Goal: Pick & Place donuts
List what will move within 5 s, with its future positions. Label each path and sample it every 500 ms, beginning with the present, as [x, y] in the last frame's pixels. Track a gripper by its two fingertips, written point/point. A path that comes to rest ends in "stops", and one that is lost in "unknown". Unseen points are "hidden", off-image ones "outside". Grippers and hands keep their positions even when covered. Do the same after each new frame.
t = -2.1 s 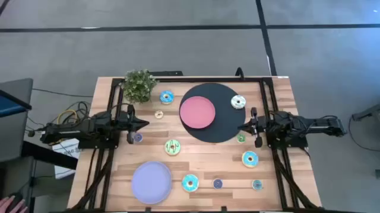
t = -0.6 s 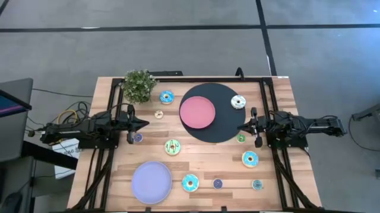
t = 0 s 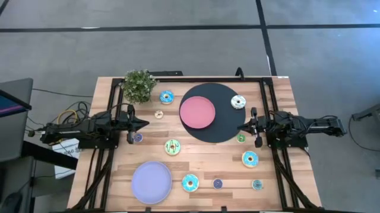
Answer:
robot's left gripper: [149, 123]/[149, 123] [149, 122]/[149, 122] [146, 104]/[147, 112] [177, 91]/[182, 102] [174, 95]/[182, 105] [169, 95]/[176, 103] [168, 94]/[175, 102] [167, 97]/[174, 104] [166, 98]/[173, 106] [165, 97]/[173, 105] [166, 98]/[171, 102]

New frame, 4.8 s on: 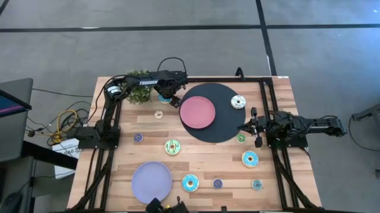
blue sprinkled donut: [165, 96] [165, 96] [165, 96] [169, 93] hidden [205, 111] stops
robot's left gripper: [166, 97]/[172, 103] [167, 98]/[171, 102] [167, 98]/[170, 102] [170, 94]/[173, 98] [194, 105]/[196, 109] [206, 112]/[208, 116] [208, 110]/[211, 115] [207, 109]/[210, 113] [207, 109]/[210, 113] [207, 107]/[211, 114] [205, 102]/[209, 109]

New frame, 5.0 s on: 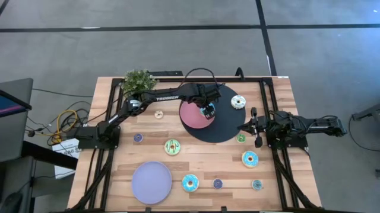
robot's left gripper: [205, 102]/[209, 109] [207, 111]/[208, 114] [206, 110]/[206, 110] [207, 131]/[207, 131] [211, 161]/[211, 161] [186, 171]/[186, 171] [185, 176]/[185, 178] [191, 173]/[190, 184] [193, 174]/[193, 186] [192, 172]/[192, 183] [190, 176]/[189, 186]

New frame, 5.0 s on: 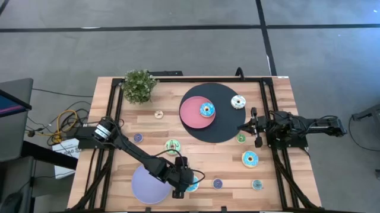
light blue sprinkled donut: [190, 183] [190, 183] [190, 183] [189, 188] stops
robot's left gripper: [190, 176]/[189, 186] [192, 174]/[191, 185] [191, 176]/[191, 183] [190, 181]/[189, 187] [198, 178]/[196, 185] [198, 176]/[197, 184] [190, 171]/[190, 183] [189, 176]/[188, 188] [189, 175]/[189, 187] [189, 178]/[188, 190] [192, 177]/[191, 189]

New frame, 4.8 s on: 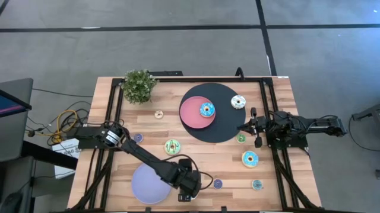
light blue sprinkled donut: [189, 191] hidden hidden hidden [198, 173] [207, 139] [202, 117] [191, 106] stops
robot's left gripper: [192, 176]/[191, 188] [191, 178]/[191, 190] [193, 179]/[192, 191] [191, 180]/[191, 187] [203, 174]/[202, 179] [217, 136]/[216, 141] [197, 102]/[197, 106] [192, 101]/[193, 104] [192, 101]/[193, 105] [192, 100]/[194, 106] [188, 99]/[190, 106]

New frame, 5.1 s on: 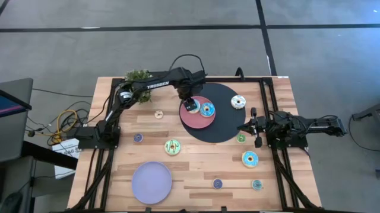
robot's left gripper: [185, 99]/[188, 106] [189, 103]/[190, 103] [195, 128]/[195, 128] [191, 132]/[191, 132] [164, 128]/[164, 128] [150, 124]/[150, 124] [154, 125]/[154, 125] [156, 125]/[156, 125] [156, 125]/[156, 125] [155, 125]/[155, 125] [154, 130]/[154, 130]
robot's right gripper: [237, 128]/[237, 128] [237, 128]/[237, 128] [237, 128]/[237, 128] [236, 112]/[236, 112] [242, 118]/[242, 117] [241, 135]/[249, 130] [240, 139]/[249, 135] [237, 141]/[246, 136] [236, 141]/[243, 137] [225, 144]/[230, 141] [180, 151]/[184, 145]

